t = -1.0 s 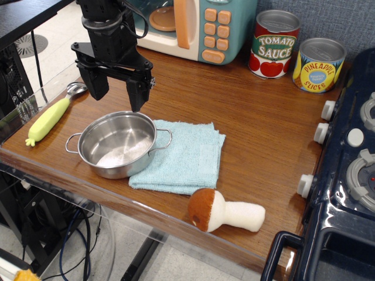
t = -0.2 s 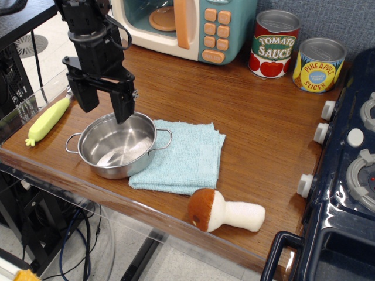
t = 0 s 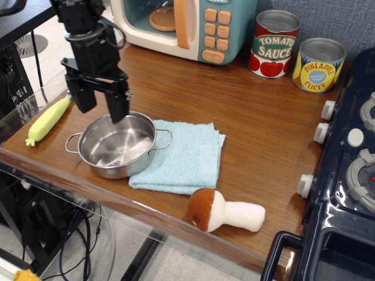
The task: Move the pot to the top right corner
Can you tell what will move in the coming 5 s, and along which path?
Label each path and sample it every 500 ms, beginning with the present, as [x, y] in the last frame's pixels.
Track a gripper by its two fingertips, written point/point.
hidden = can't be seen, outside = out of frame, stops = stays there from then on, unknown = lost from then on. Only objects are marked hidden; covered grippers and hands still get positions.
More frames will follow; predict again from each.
silver metal pot: [118, 145] [118, 145] [129, 149] [129, 138] [132, 112] [171, 98] [224, 102] [277, 105] [285, 104] [283, 103] [282, 103]
light blue folded towel: [178, 157] [178, 157] [186, 158] stops
black robot gripper: [86, 111]/[117, 121] [92, 126]/[116, 138] [104, 143]/[111, 148] [100, 133]/[107, 138] [98, 113]/[105, 118] [133, 104]/[141, 107] [185, 105]/[193, 107] [236, 106]/[245, 108] [244, 107]/[254, 109] [226, 105]/[259, 112] [212, 78]/[252, 85]

